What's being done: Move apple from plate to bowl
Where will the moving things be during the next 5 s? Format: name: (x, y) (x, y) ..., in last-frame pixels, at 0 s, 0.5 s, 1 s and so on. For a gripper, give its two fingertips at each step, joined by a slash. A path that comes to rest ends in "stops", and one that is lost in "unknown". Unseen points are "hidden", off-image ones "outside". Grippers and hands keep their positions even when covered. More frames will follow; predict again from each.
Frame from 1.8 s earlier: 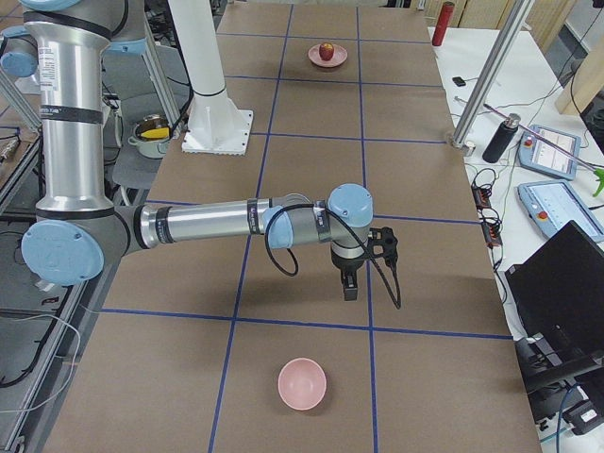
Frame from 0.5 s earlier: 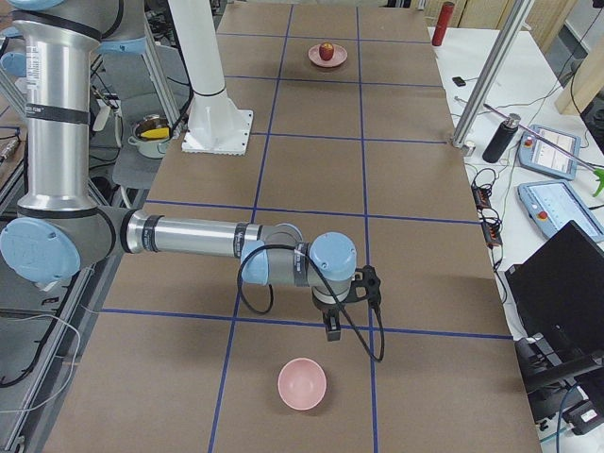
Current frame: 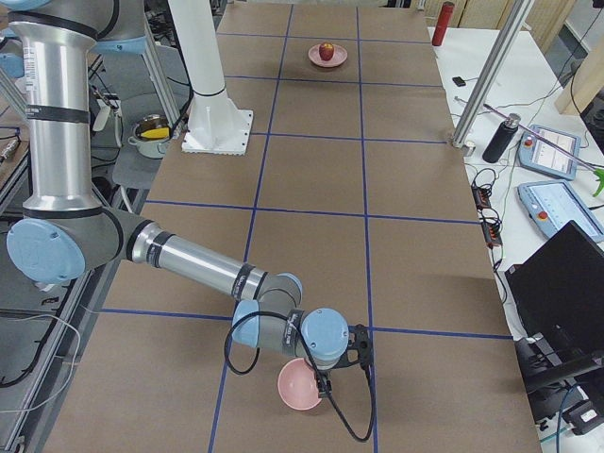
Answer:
pink bowl: (302, 384) hidden hidden hidden (333, 347) (346, 296) (367, 213) (360, 181) (352, 151) (345, 127) (343, 128)
robot's right gripper: (313, 353)/(317, 391) (300, 378)/(302, 417) (296, 386)/(298, 424) (298, 394)/(299, 411) (320, 384)/(320, 385) (354, 326)/(354, 327) (367, 230)/(367, 231) (358, 170)/(357, 171) (341, 141)/(340, 142) (336, 134)/(335, 135) (332, 135)/(331, 136)

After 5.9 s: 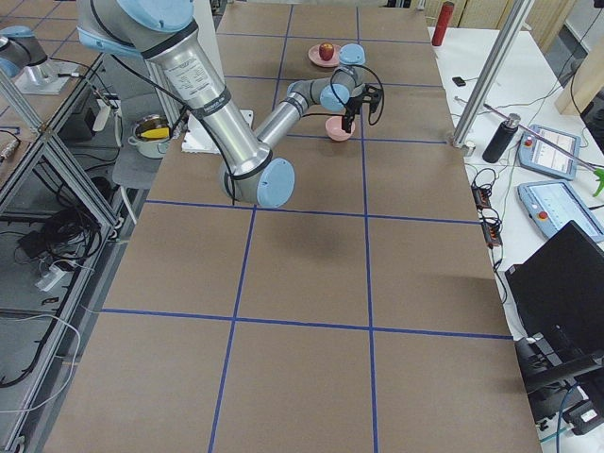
red apple: (327, 52) (327, 52) (327, 52) (327, 52) (327, 52) (327, 52) (327, 52) (327, 52) (327, 52) (333, 54) (341, 57)
robot's left gripper: outside outside outside outside (342, 10)/(336, 17) (335, 30)/(329, 37) (330, 43)/(324, 50) (329, 47)/(323, 54) (328, 49)/(322, 56) (329, 49)/(324, 54) (340, 51)/(337, 57)
robot's right gripper: (355, 115)/(347, 133) (375, 135)/(372, 155) (388, 177)/(390, 202) (365, 253)/(375, 282) (341, 288)/(353, 318) stops

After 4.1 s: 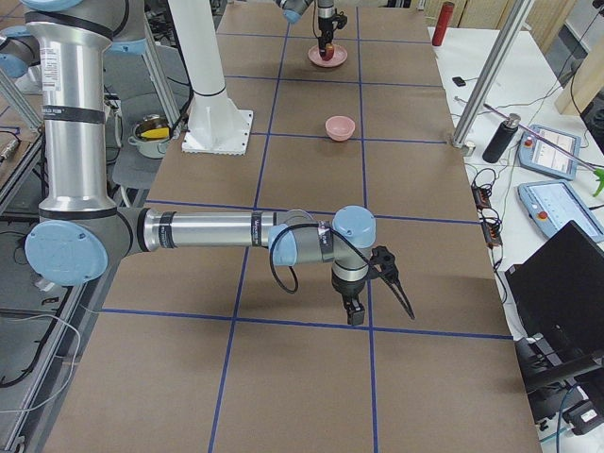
red apple: (327, 52) (335, 55) (343, 57) (345, 69) (343, 90) (340, 111) (340, 120) (340, 125) stops
robot's left gripper: (328, 50)/(322, 56) (331, 49)/(327, 54) (343, 51)/(341, 58) (341, 68)/(340, 75) (335, 90)/(335, 99) (336, 107)/(338, 117) (337, 118)/(339, 128) (338, 119)/(339, 130) (339, 118)/(339, 130) (340, 113)/(340, 125) (351, 80)/(348, 91)

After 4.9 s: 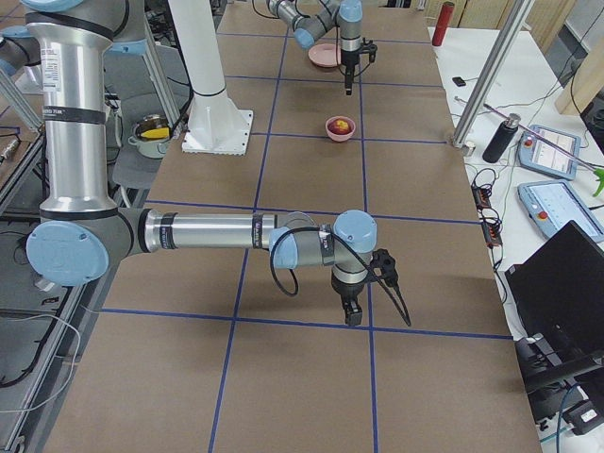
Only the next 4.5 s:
robot's left gripper: (349, 84)/(347, 96) (364, 48)/(359, 58) (366, 16)/(360, 25) outside/(348, 4) outside outside outside stops

